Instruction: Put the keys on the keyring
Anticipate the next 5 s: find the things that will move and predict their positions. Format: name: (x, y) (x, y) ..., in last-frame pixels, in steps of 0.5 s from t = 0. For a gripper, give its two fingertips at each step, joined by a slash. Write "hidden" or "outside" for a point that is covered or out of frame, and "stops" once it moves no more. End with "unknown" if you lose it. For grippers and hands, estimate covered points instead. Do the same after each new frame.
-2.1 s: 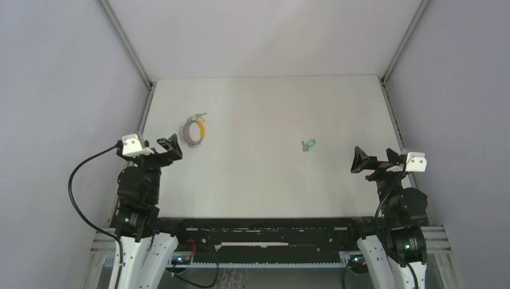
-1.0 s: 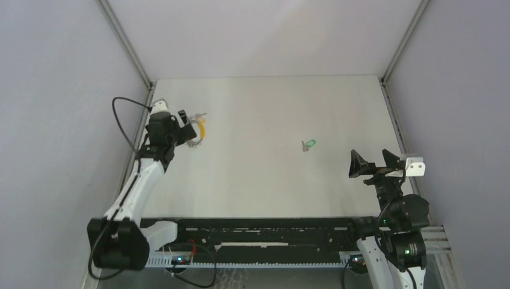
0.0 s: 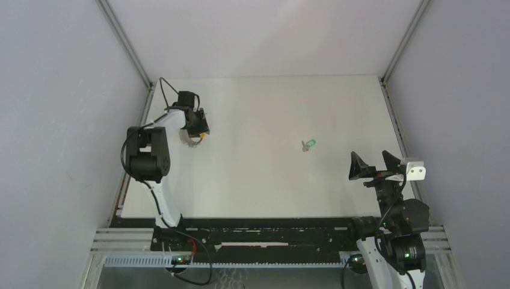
large metal keyring with yellow grip: (193, 132) (193, 132) (193, 132) (199, 134) (219, 145) (248, 170) (247, 171) (247, 171) (247, 170) (246, 169) (241, 173)
robot's left gripper: (200, 136)/(208, 133) (209, 140)/(217, 138) (195, 130)/(206, 125) (203, 132)/(215, 124) (233, 147)/(240, 145) (243, 180)/(252, 181) (219, 162)/(234, 161) (223, 166)/(238, 166) (233, 164)/(243, 167) (237, 167)/(240, 168) (229, 172)/(235, 174)
robot's right gripper: (354, 151)/(383, 150) (354, 152)/(383, 150) (353, 152)/(383, 150) (353, 152)/(382, 150) (352, 152)/(381, 150) (351, 153)/(380, 150) (349, 153)/(378, 149) (348, 153)/(377, 150) (348, 153)/(377, 150) (347, 154)/(375, 149) (343, 155)/(371, 149)

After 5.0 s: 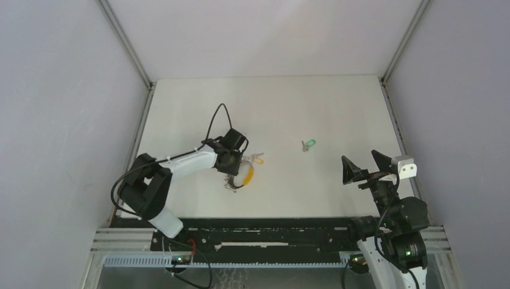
large metal keyring with yellow grip: (241, 173) (241, 175) (241, 175) (241, 175) (242, 173) (245, 171) (249, 169) (250, 166) (251, 164) stops
robot's left gripper: (229, 172)/(235, 174) (226, 164)/(239, 166) (228, 160)/(241, 162) (230, 161)/(242, 163) (238, 161)/(242, 161) (245, 160)/(245, 160) (248, 153)/(248, 153) (250, 148)/(250, 148) (253, 152)/(253, 152) stops
robot's right gripper: (343, 155)/(371, 149) (340, 156)/(368, 149) (339, 157)/(366, 150) (339, 158)/(367, 150) (339, 158)/(366, 150) (311, 156)/(331, 147) (284, 160)/(299, 150) (279, 162)/(289, 147) (271, 171)/(278, 151) (266, 167)/(272, 153) (262, 166)/(267, 153)

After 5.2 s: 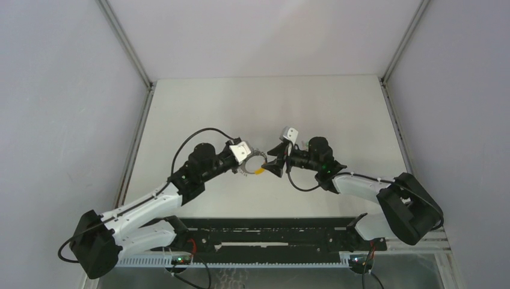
large metal keyring with yellow grip: (254, 163) (254, 164) (261, 157) (280, 153) (283, 149) (278, 146) (275, 147) (273, 150) stops
robot's left gripper: (253, 150)/(253, 150) (252, 151)/(252, 151) (240, 145)/(250, 158) (236, 148)/(251, 164) (229, 147)/(244, 155) (237, 147)/(249, 156) (248, 156)/(256, 168) (255, 163)/(257, 167) (263, 169)/(266, 176) (266, 164)/(270, 172) (268, 162)/(272, 169)
robot's right gripper: (261, 165)/(266, 153) (261, 164)/(263, 160) (268, 158)/(269, 157) (282, 157)/(282, 156) (285, 150)/(285, 149) (287, 146)/(287, 146) (284, 151)/(285, 151) (283, 154)/(284, 153) stops

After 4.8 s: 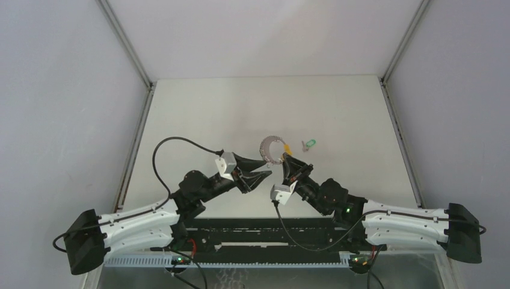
large metal keyring with yellow grip: (275, 150) (271, 155) (269, 159) (269, 165) (265, 169) (259, 170) (266, 175) (268, 179) (269, 180) (268, 179) (272, 169)
robot's left gripper: (267, 162)/(271, 170) (270, 165)/(270, 165) (266, 166)/(266, 166) (263, 164)/(263, 164) (259, 165)/(259, 165) (258, 161)/(258, 161) (262, 159)/(262, 159) (263, 161)/(263, 161) (264, 162)/(264, 162) (264, 163)/(264, 163) (255, 153)/(261, 167)
robot's right gripper: (282, 156)/(283, 155) (282, 159)/(283, 158) (278, 162)/(278, 161) (275, 168)/(275, 167) (270, 176)/(270, 169) (274, 169)/(276, 160) (268, 165)/(269, 158) (269, 164)/(269, 157) (268, 163)/(269, 157) (267, 162)/(267, 161) (272, 156)/(272, 155)

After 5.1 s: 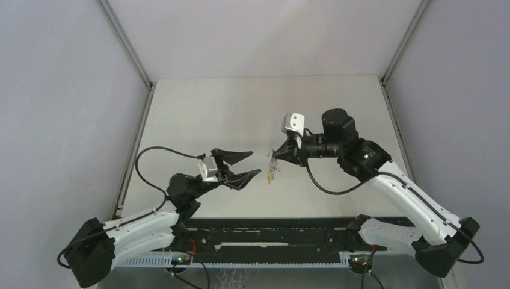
large metal keyring with yellow grip: (273, 168) (273, 177) (276, 183) (272, 187) (270, 188) (269, 190) (266, 186) (260, 180) (257, 180) (259, 179) (264, 179)
robot's left gripper: (253, 152)/(260, 168) (252, 154)/(260, 168) (265, 168)/(268, 180) (272, 169)/(273, 176) (271, 175)/(271, 178) (271, 176)/(271, 178) (270, 174)/(270, 174) (262, 164)/(262, 164) stops
robot's right gripper: (272, 156)/(273, 155) (277, 169)/(277, 168) (277, 172)/(277, 172) (274, 175)/(274, 175) (274, 176)/(274, 176) (273, 177)/(273, 177) (272, 177)/(272, 175) (277, 170)/(278, 163) (267, 162)/(268, 156) (263, 164)/(264, 158) (261, 164)/(262, 161)

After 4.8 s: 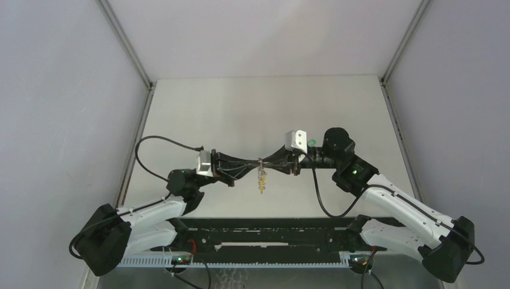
large metal keyring with yellow grip: (261, 176) (262, 180) (261, 179) (277, 176) (279, 183) (269, 185) stops
robot's left gripper: (259, 162)/(259, 162) (260, 161)/(260, 161) (260, 162)/(260, 162) (258, 160)/(260, 170) (259, 164)/(262, 175) (262, 162)/(264, 170) (265, 165)/(266, 172) (268, 171)/(269, 175) stops
robot's right gripper: (262, 164)/(262, 161) (261, 164)/(261, 163) (261, 165)/(261, 164) (277, 161)/(277, 161) (277, 171)/(277, 171) (275, 173)/(275, 172) (274, 172)/(274, 172) (271, 173)/(271, 173) stops

